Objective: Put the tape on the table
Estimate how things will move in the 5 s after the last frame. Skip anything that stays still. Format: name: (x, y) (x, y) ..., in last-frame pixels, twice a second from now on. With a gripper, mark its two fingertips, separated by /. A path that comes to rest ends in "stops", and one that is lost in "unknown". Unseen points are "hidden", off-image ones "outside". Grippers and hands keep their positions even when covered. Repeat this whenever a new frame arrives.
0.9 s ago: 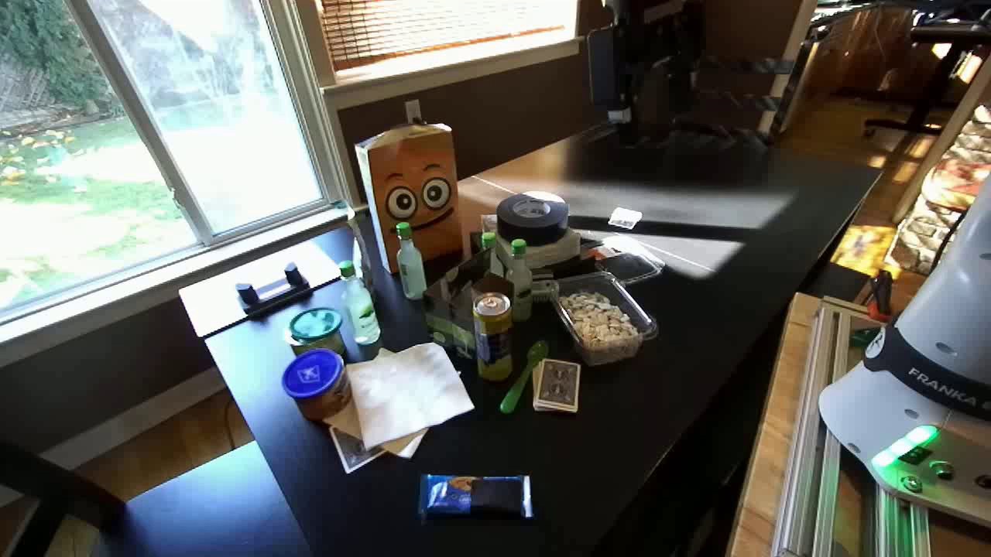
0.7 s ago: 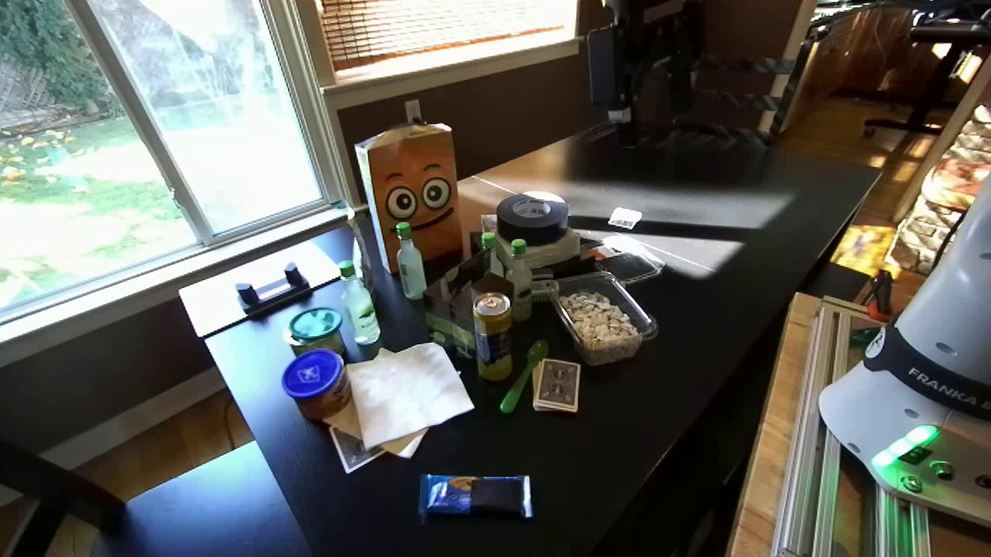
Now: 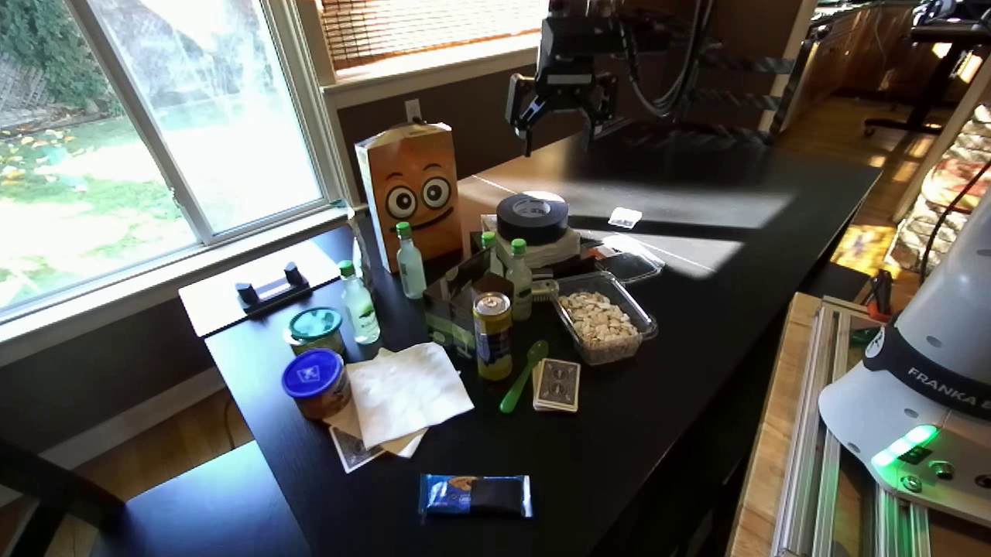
roll of black tape: (531, 218) (531, 218) (531, 218) (531, 218) (531, 218) (530, 218) (527, 214) (528, 184) (545, 174) stops
white paper napkin: (528, 234) (528, 234) (528, 234) (528, 234) (528, 234) (527, 233) (524, 231) (520, 205) (527, 200) (533, 200) (537, 198)
gripper: (584, 149)/(529, 154) (593, 155)/(546, 156) (593, 161)/(547, 163) (595, 198)/(552, 200) (581, 211)/(540, 210) (576, 217)/(538, 214) (564, 221)/(545, 219) (560, 195)/(541, 192) (583, 177)/(564, 174) stops

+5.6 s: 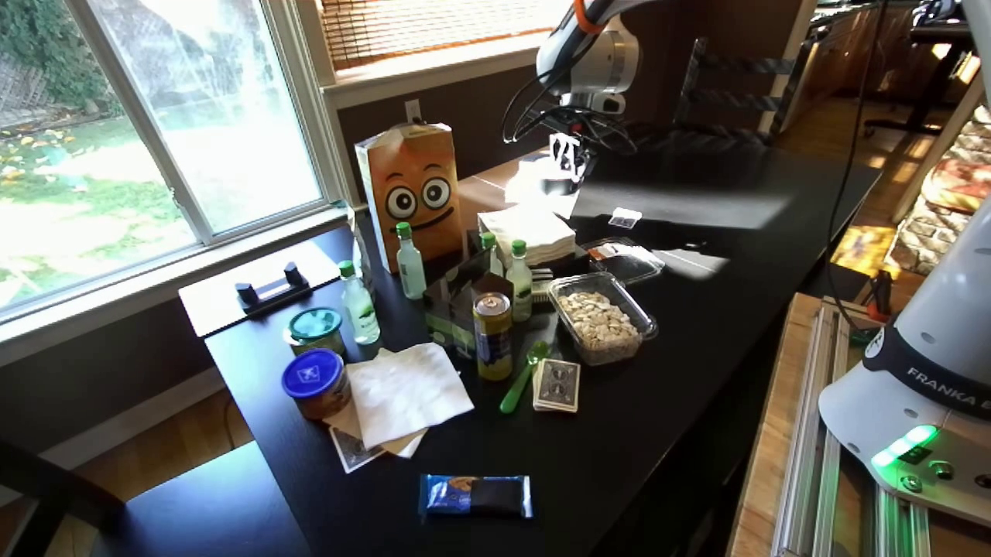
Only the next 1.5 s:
roll of black tape: (551, 170) (568, 178) (575, 195) (574, 195)
white paper napkin: (542, 197) (559, 202) (570, 205) (570, 204)
gripper: (574, 188)/(562, 181) (582, 191)/(576, 182) (579, 210)/(577, 200) (568, 181)/(569, 161)

